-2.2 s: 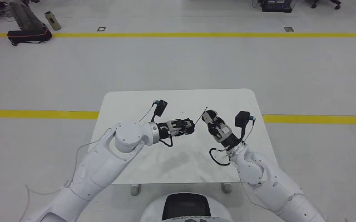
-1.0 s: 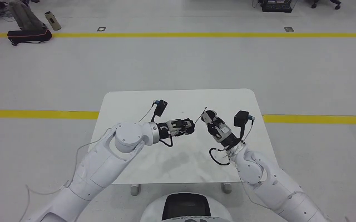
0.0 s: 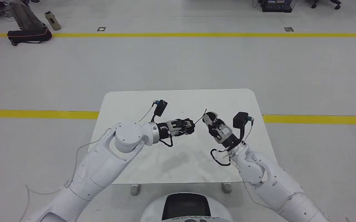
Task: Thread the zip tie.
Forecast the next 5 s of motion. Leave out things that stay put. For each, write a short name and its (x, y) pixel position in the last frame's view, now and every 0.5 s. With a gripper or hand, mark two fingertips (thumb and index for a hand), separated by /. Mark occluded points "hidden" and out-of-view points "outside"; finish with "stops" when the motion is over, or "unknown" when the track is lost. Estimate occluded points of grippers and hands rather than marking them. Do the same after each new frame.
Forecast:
hand on the left: (192, 124)/(194, 125) (192, 124)/(194, 125) (192, 124)/(194, 125) (192, 124)/(194, 125) (192, 124)/(194, 125) (192, 124)/(194, 125) (192, 124)/(194, 125) (192, 125)/(194, 126) (194, 125)/(196, 127) (196, 124)/(198, 125) (196, 118)/(199, 120)
hand on the right: (203, 117)/(205, 114) (201, 117)/(203, 114) (202, 117)/(203, 115) (202, 117)/(203, 115) (198, 117)/(200, 115) (196, 118)/(198, 116) (197, 120)/(200, 118) (200, 119)/(209, 118) (211, 115)/(213, 121) (220, 111)/(214, 125) (225, 113)/(213, 130)
robot's left gripper: (193, 124)/(193, 124) (193, 124)/(193, 124) (193, 124)/(193, 124) (193, 124)/(193, 124) (193, 124)/(193, 124) (193, 124)/(193, 124) (193, 124)/(193, 124) (193, 124)/(193, 124) (194, 124)/(194, 124) (198, 124)/(198, 124) (197, 117)/(197, 117)
robot's right gripper: (203, 114)/(203, 114) (202, 114)/(202, 114) (201, 116)/(201, 116) (202, 115)/(202, 115) (198, 115)/(198, 115) (195, 117)/(195, 117) (196, 118)/(196, 118) (200, 122)/(213, 113) (208, 117)/(218, 113) (220, 111)/(214, 121) (229, 113)/(213, 128)

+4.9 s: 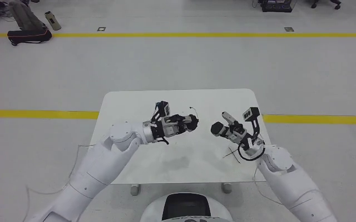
hand on the left: (195, 119)/(198, 120) (197, 115)/(201, 117) (197, 115)/(201, 117) (200, 116)/(203, 118) (202, 118)/(205, 120) (203, 120)/(207, 121) stops
hand on the right: (223, 113)/(212, 130) (234, 114)/(215, 132) (236, 112)/(212, 130) (233, 107)/(208, 128) (231, 104)/(205, 127) (232, 107)/(205, 129) (232, 107)/(206, 131) (229, 112)/(206, 131) (220, 116)/(207, 127) (211, 120)/(208, 123) (209, 121)/(208, 123)
robot's left gripper: (197, 120)/(197, 119) (200, 116)/(200, 116) (200, 116)/(200, 116) (200, 115)/(200, 115) (204, 118)/(204, 117) (206, 120)/(206, 120) stops
robot's right gripper: (225, 112)/(212, 126) (237, 113)/(213, 129) (239, 111)/(211, 127) (240, 109)/(208, 125) (232, 103)/(203, 125) (235, 106)/(203, 130) (238, 105)/(204, 129) (230, 111)/(203, 133) (217, 117)/(204, 128) (213, 119)/(206, 124) (211, 120)/(207, 124)

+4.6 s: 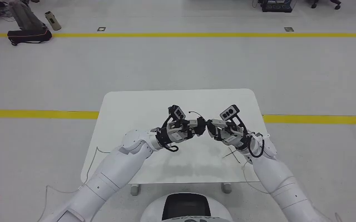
black zip tie: (200, 115) (200, 115) (200, 115) (202, 117) (204, 118) (205, 120) (206, 122) (205, 123) (204, 126) (203, 128) (203, 129)
hand on the right: (209, 121)/(209, 123) (208, 121)/(208, 123) (208, 121)/(208, 123) (209, 122)/(209, 124) (209, 122)/(209, 125) (210, 123)/(210, 125) (210, 123)/(210, 125) (209, 125)/(209, 127) (206, 128)/(207, 131) stops
robot's right gripper: (212, 120)/(207, 124) (211, 120)/(206, 124) (210, 121)/(207, 123) (208, 123)/(208, 123) (209, 124)/(209, 124) (209, 124)/(209, 124) (209, 124)/(209, 124) (209, 124)/(209, 125) (206, 127)/(206, 127) (202, 133)/(202, 133) (202, 133)/(202, 134)

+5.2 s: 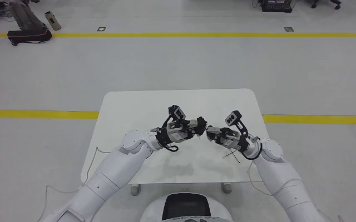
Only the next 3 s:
black zip tie: (204, 129) (201, 126) (195, 117) (185, 109) (179, 106) (176, 106) (174, 106)
hand on the left: (202, 122)/(206, 123) (201, 119)/(204, 120) (191, 109)/(195, 109) (179, 102)/(183, 101) (172, 98)/(176, 97) (170, 98)/(174, 97) (167, 99)/(171, 98)
hand on the right: (207, 129)/(207, 131) (221, 115)/(208, 130) (234, 112)/(217, 126) (244, 106)/(226, 120) (254, 103)/(234, 116) (256, 103)/(237, 116) (259, 103)/(239, 115)
robot's left gripper: (206, 122)/(205, 122) (203, 116)/(203, 116) (197, 110)/(197, 110) (182, 101)/(182, 101) (175, 97)/(175, 97) (170, 98)/(170, 98) (170, 98)/(170, 98)
robot's right gripper: (206, 129)/(206, 129) (224, 114)/(207, 129) (233, 112)/(214, 125) (248, 106)/(226, 116) (256, 103)/(233, 113) (262, 103)/(239, 112) (262, 103)/(239, 112)

